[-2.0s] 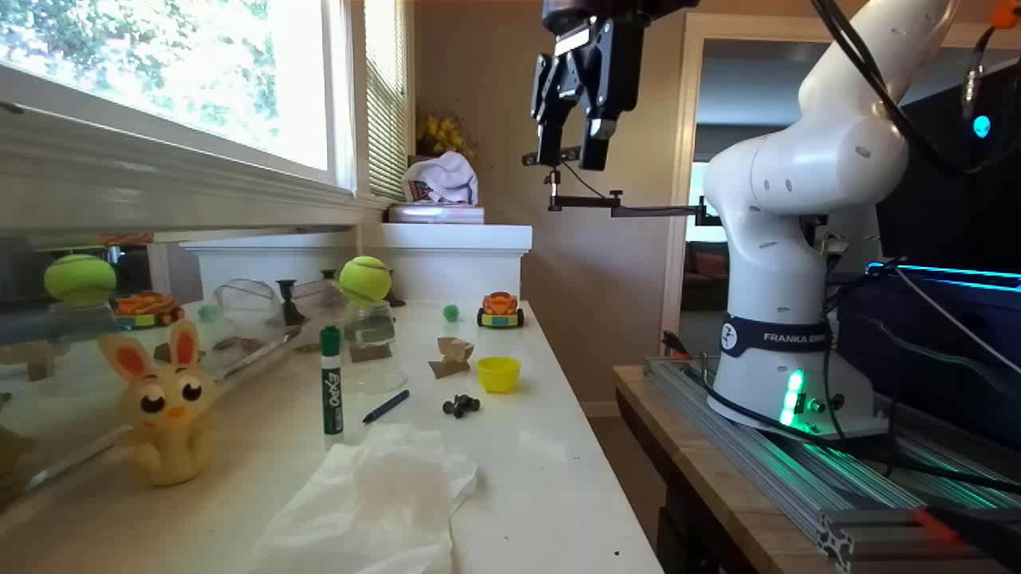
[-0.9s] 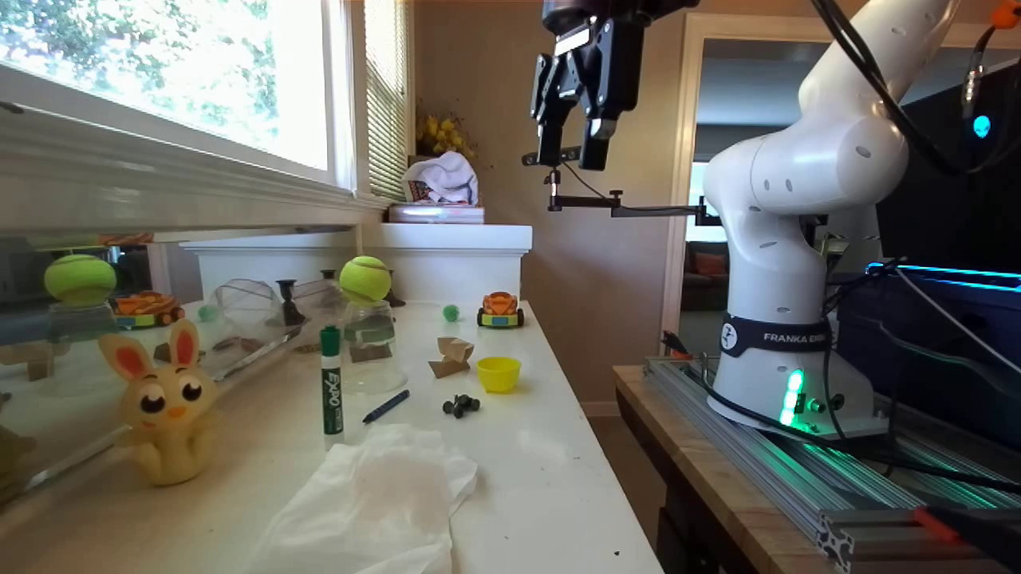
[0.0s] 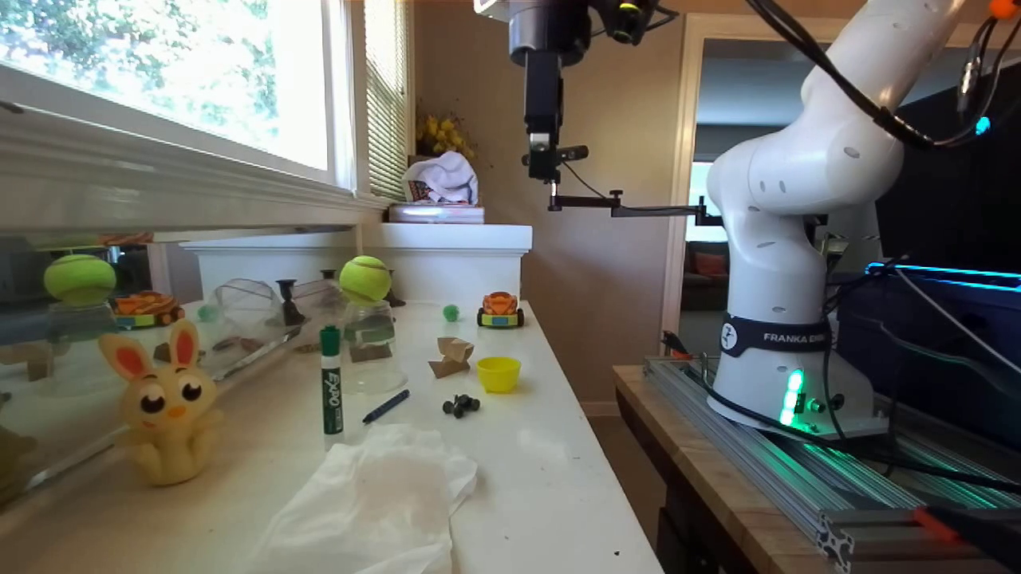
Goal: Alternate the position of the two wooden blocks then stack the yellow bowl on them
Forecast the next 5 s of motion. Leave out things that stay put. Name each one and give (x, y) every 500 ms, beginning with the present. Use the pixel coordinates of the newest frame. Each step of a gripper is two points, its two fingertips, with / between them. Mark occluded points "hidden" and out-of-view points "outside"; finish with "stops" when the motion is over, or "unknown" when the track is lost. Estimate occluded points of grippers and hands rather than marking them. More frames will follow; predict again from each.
gripper: (543, 180)/(536, 179) (537, 185)/(523, 182) (530, 203)/(491, 206) (513, 213)/(461, 214) (495, 211)/(439, 207) (493, 220)/(440, 218) (474, 234)/(428, 231) (461, 247)/(417, 244) (460, 250)/(416, 248) (458, 265)/(419, 265) (446, 279)/(409, 276)

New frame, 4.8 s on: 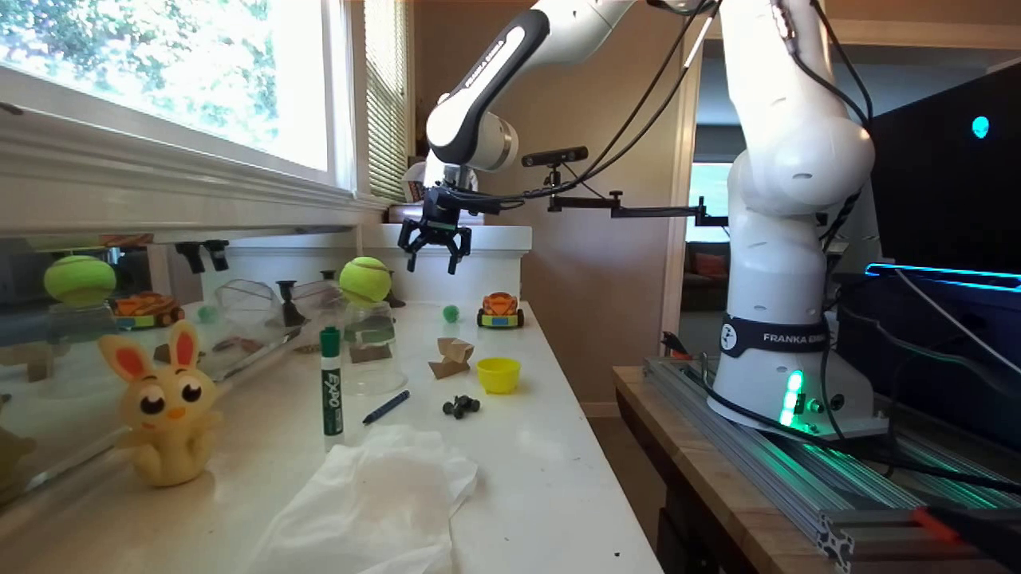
gripper: (450, 273)/(412, 271) (446, 285)/(410, 281) (446, 287)/(411, 283) (449, 291)/(417, 290) (445, 294)/(416, 294) (446, 298)/(415, 298) (443, 289)/(405, 288) (449, 286)/(410, 285) (481, 306)/(437, 311) (498, 314)/(449, 321) (494, 317)/(445, 320)

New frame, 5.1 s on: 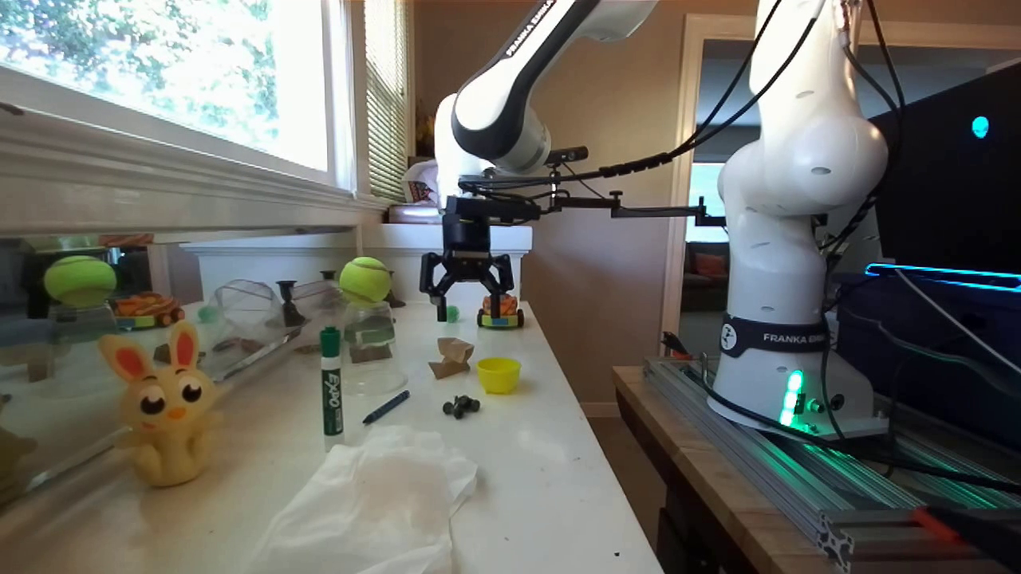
notched wooden block: (455, 349) (455, 349) (455, 349) (455, 349) (455, 349) (456, 349) (458, 348) (458, 326) (465, 334) (463, 346) (461, 348)
gripper: (494, 318)/(445, 321) (491, 321)/(442, 325) (488, 324)/(438, 329) (488, 330)/(438, 338) (485, 339)/(438, 347) (473, 351)/(451, 356) (466, 351)/(452, 354) (466, 328)/(452, 329) (474, 338)/(460, 339) (470, 350)/(456, 351) (481, 347)/(444, 351)

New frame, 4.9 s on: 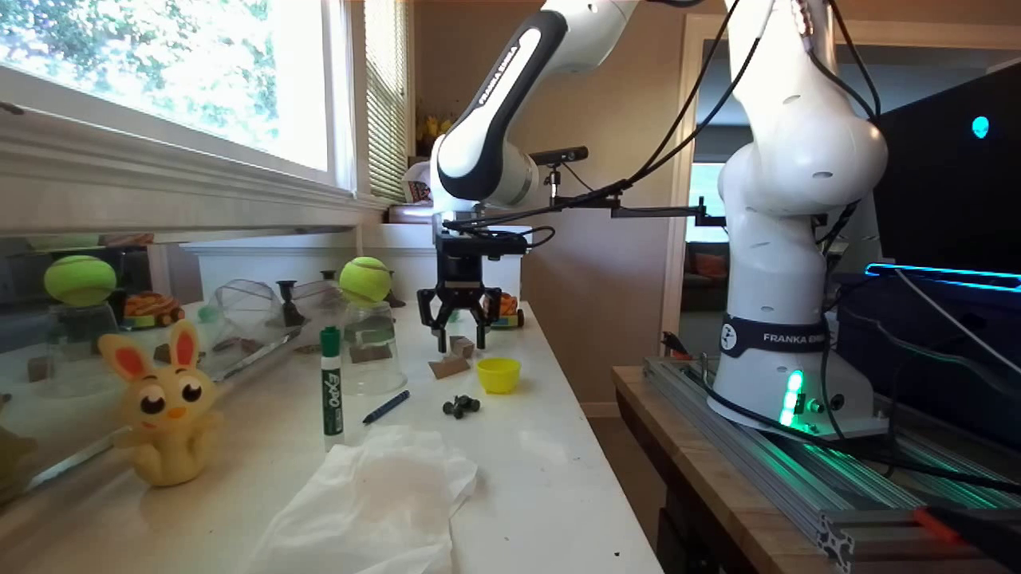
gripper: (480, 348)/(445, 352) (480, 329)/(434, 332) (488, 301)/(454, 304) (488, 300)/(455, 302) (483, 300)/(454, 302) (472, 305)/(462, 309) (451, 314)/(461, 319) (432, 329)/(454, 333) (425, 340)/(452, 347) (427, 342)/(459, 351) (432, 345)/(464, 354)

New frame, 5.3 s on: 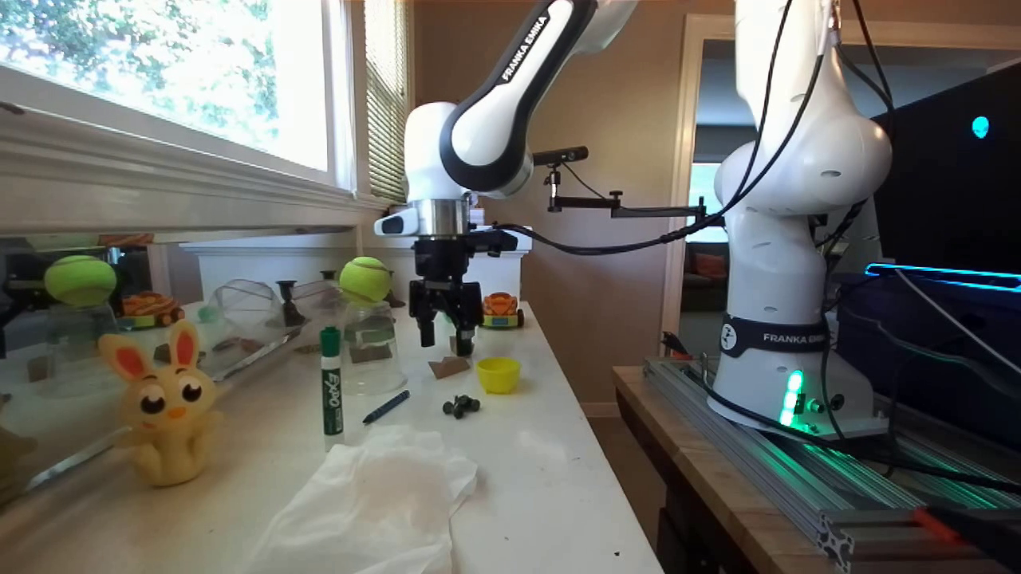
brown wooden block: (448, 367) (448, 367) (448, 367) (450, 368) (451, 366) (454, 340) (464, 313) (472, 309) (469, 318) (467, 327) (466, 332)
gripper: (430, 346)/(463, 355) (435, 349)/(469, 358) (442, 352)/(478, 360) (449, 360)/(471, 365) (454, 363)/(463, 365) (452, 339)/(459, 342) (474, 302)/(478, 305) (477, 308)/(482, 310) (480, 317)/(485, 320) (471, 323)/(475, 327) (469, 329)/(473, 333)

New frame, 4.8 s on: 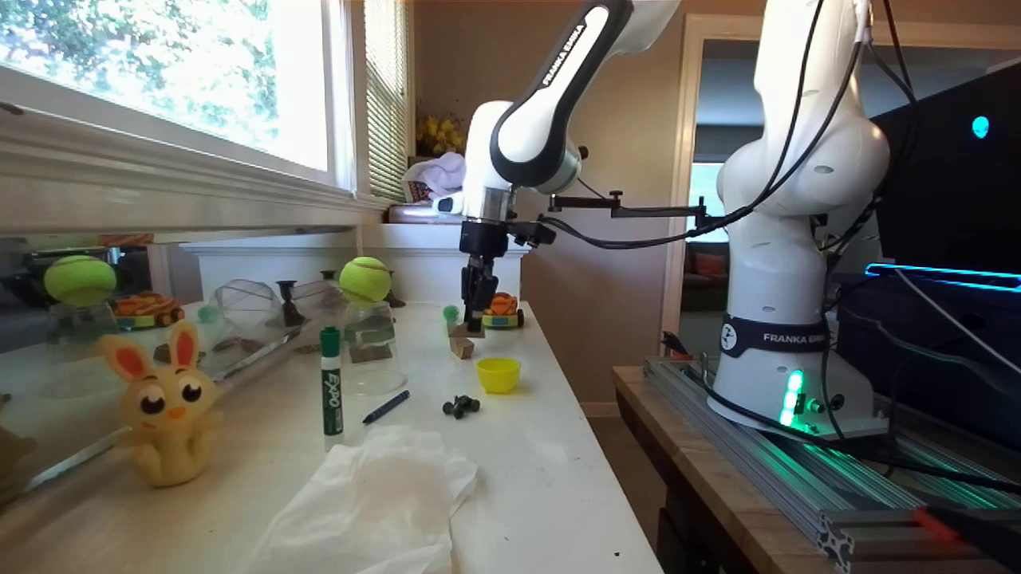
gripper: (470, 327)/(473, 331) (469, 330)/(472, 333) (466, 327)/(473, 334) (458, 307)/(465, 321) (468, 294)/(466, 308) (476, 295)/(472, 309) (481, 312)/(474, 330) (498, 327)/(490, 348) (510, 339)/(501, 361) (514, 345)/(503, 366) (505, 348)/(493, 369)

